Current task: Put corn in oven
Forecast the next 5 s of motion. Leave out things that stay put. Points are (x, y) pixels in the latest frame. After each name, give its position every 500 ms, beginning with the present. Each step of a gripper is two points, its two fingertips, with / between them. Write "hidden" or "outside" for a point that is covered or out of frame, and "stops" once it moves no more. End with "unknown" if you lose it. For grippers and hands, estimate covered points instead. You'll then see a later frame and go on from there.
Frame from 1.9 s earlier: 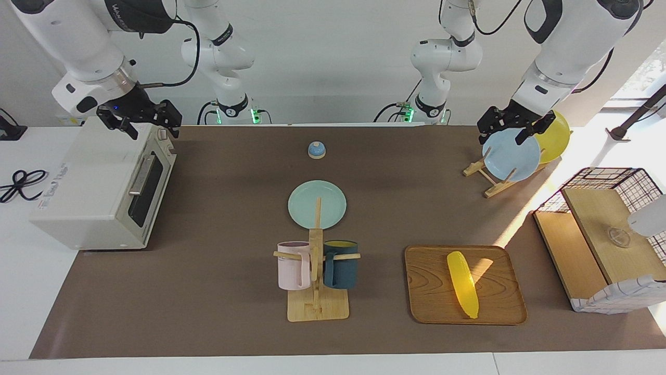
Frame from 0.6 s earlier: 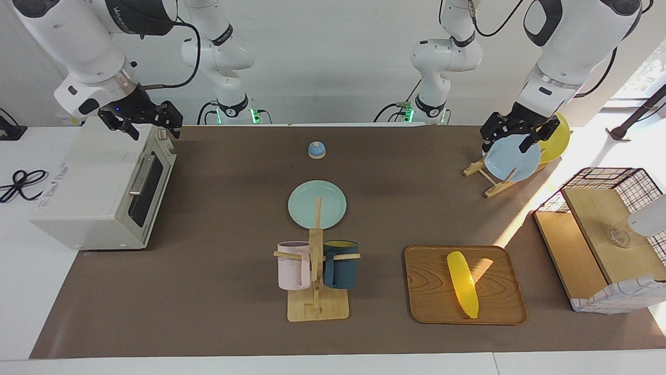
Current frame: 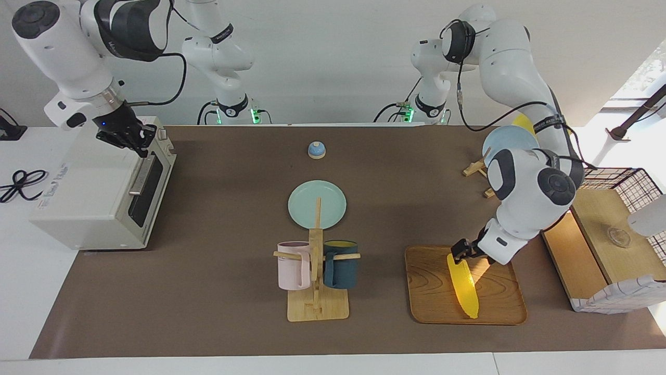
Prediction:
yellow corn cob: (463, 283) (463, 283) (463, 277) (463, 270) (448, 227) (405, 206) (335, 204) (320, 205) stops
oven door with glass window: (148, 190) (148, 190) (148, 190) (149, 190) (154, 192) (164, 195) (177, 203) stops
robot's left gripper: (459, 265)/(490, 265) (458, 282)/(489, 283) (451, 284)/(480, 286) (454, 279)/(471, 280) (437, 229)/(456, 230) (361, 201)/(378, 202) (313, 200)/(328, 201) (310, 206)/(328, 207) (353, 201)/(383, 201) (459, 198)/(490, 197) (477, 159)/(510, 158)
robot's right gripper: (142, 155)/(144, 154) (142, 168)/(142, 168) (140, 170)/(140, 170) (142, 170)/(142, 170) (159, 174)/(160, 174) (196, 191)/(197, 191) (210, 203)/(210, 203) (213, 208)/(214, 208) (233, 208)/(251, 207) (305, 199)/(321, 199) (335, 207)/(347, 207)

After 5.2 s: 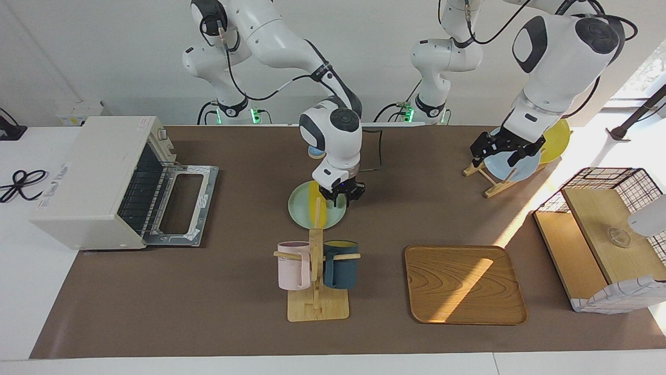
yellow corn cob: (316, 204) (309, 203) (263, 200) (223, 199) (169, 195) (138, 193) (151, 189) (151, 188) (151, 187) (151, 187) (138, 187)
pale green plate: (317, 204) (310, 204) (265, 202) (219, 198) (171, 194) (144, 193) (148, 191) (149, 190) (149, 190) (149, 190) (136, 189)
oven door with glass window: (181, 205) (181, 205) (181, 205) (181, 205) (181, 205) (181, 205) (181, 205) (181, 205) (181, 205) (180, 204) (164, 196)
robot's left gripper: (476, 149)/(510, 148) (474, 150)/(508, 150) (476, 155)/(510, 156) (478, 155)/(513, 156) (486, 157)/(521, 158) stops
robot's right gripper: (336, 207)/(347, 207) (336, 206)/(337, 206) (302, 202)/(302, 202) (216, 195)/(217, 195) (182, 188)/(183, 188) (172, 190)/(173, 190) (169, 191)/(178, 192) (202, 204)/(202, 204) (220, 210)/(220, 210) (210, 210)/(210, 210) (191, 195)/(191, 195)

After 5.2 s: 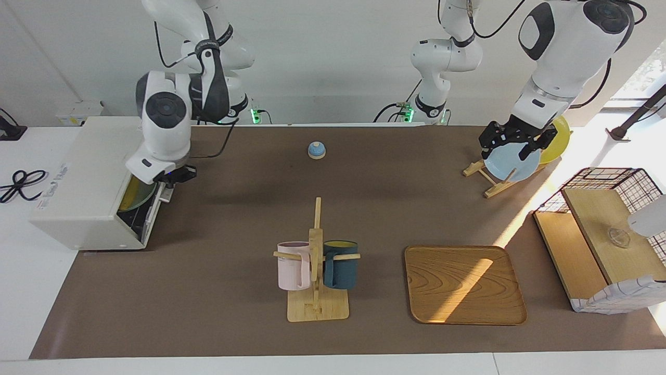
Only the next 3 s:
robot's right gripper: (171, 185)/(171, 185) (140, 178)/(140, 178) (139, 167)/(151, 167) (138, 142)/(149, 142) (144, 146)/(155, 145) (140, 144)/(176, 140) (142, 143)/(180, 139)

